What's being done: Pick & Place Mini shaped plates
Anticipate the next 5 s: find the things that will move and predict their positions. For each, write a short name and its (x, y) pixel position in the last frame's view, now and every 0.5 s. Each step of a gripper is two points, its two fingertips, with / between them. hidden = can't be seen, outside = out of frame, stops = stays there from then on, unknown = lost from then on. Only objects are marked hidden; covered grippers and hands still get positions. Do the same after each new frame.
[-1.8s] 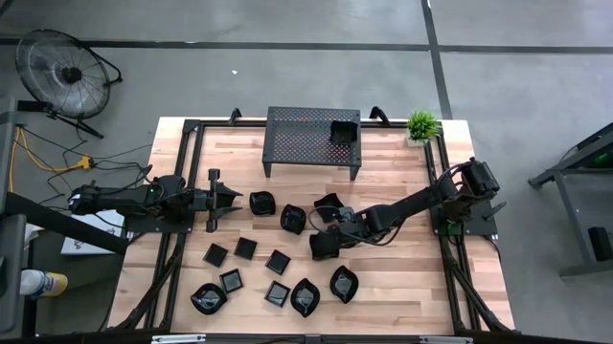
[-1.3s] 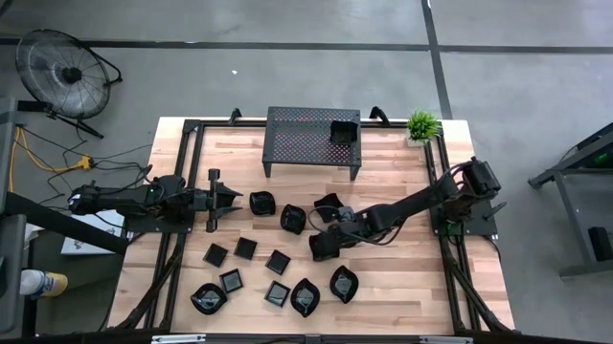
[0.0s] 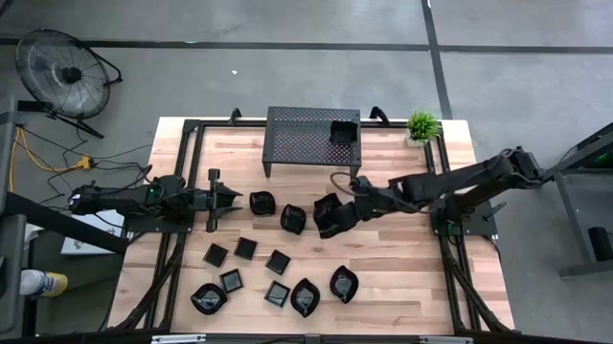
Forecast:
black square dish: (329, 223) (330, 203) (331, 193) (334, 184) (337, 165) (339, 145) (341, 130) (342, 116) (343, 112) (344, 117) (344, 122)
robot's right gripper: (340, 214)/(340, 214) (342, 196)/(342, 196) (343, 189)/(343, 189) (345, 181)/(345, 181) (347, 165)/(348, 165) (351, 140)/(351, 140) (359, 126)/(359, 126) (352, 117)/(352, 117) (356, 106)/(356, 106) (356, 115)/(356, 115) (354, 126)/(354, 126)

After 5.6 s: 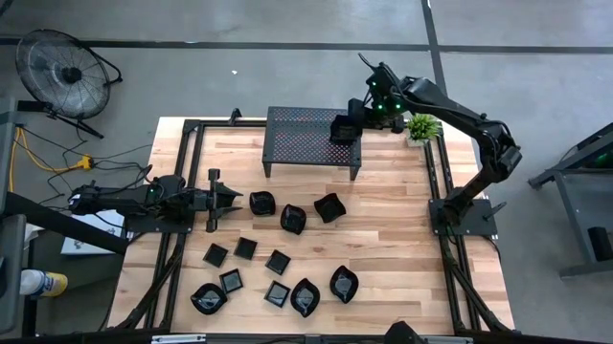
robot's right gripper: (360, 128)/(360, 128) (359, 127)/(360, 127) (358, 125)/(360, 126) (356, 125)/(357, 125) (356, 125)/(357, 126) (356, 126)/(356, 126) (356, 126)/(356, 126) (355, 126)/(357, 126) (353, 128)/(356, 128) (350, 156)/(352, 156) (353, 186)/(355, 185)

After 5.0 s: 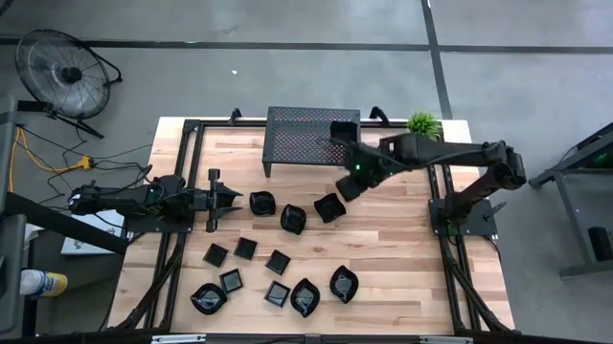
robot's right gripper: (353, 185)/(355, 184) (347, 200)/(353, 196) (342, 202)/(350, 197) (339, 204)/(346, 200) (337, 205)/(344, 201) (336, 203)/(342, 199) (339, 202)/(346, 199) (339, 206)/(346, 202) (340, 206)/(346, 203) (342, 204)/(343, 204) (338, 203)/(338, 203)

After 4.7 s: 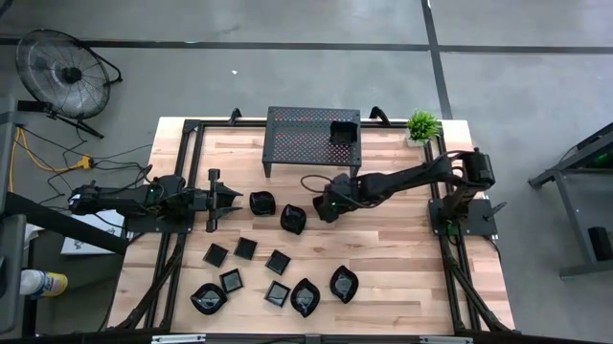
black square dish: (328, 206) (324, 204) (329, 173) (335, 143) (342, 120) (345, 114) (345, 118) (344, 122) (344, 127) stops
robot's right gripper: (340, 204)/(340, 204) (337, 200)/(337, 200) (342, 171)/(342, 171) (347, 145)/(347, 145) (352, 121)/(352, 121) (359, 120)/(359, 120) (351, 122)/(351, 122) (352, 130)/(352, 130) (358, 133)/(358, 133) stops

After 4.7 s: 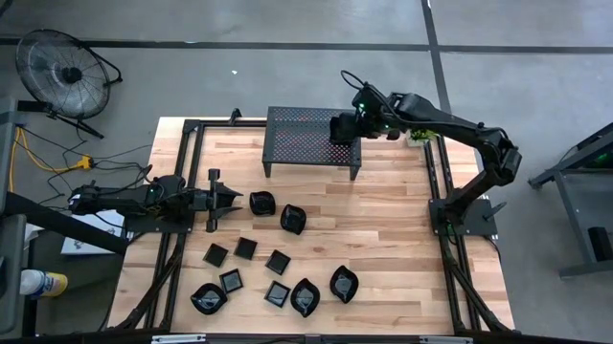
robot's right gripper: (356, 133)/(356, 133) (356, 133)/(357, 133) (354, 133)/(358, 133) (351, 139)/(354, 139) (351, 155)/(354, 154) (358, 175)/(361, 174) (356, 201)/(359, 199) (357, 225)/(360, 223) (356, 253)/(359, 250) (350, 267)/(357, 261) (349, 272)/(356, 266)

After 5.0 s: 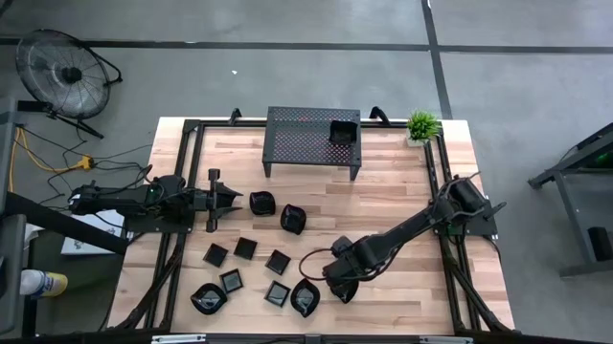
black leaf-shaped dish: (344, 284) (344, 284) (344, 284) (344, 284) (342, 282) (340, 279) (338, 276) (332, 258) (318, 226) (306, 178) (301, 142)
robot's right gripper: (349, 272)/(356, 266) (349, 274)/(355, 267) (346, 274)/(352, 268) (346, 274)/(352, 267) (348, 272)/(351, 269) (349, 270)/(349, 270) (347, 265)/(347, 265) (341, 248)/(341, 248) (328, 216)/(328, 216) (305, 169)/(305, 169) (314, 131)/(314, 131)

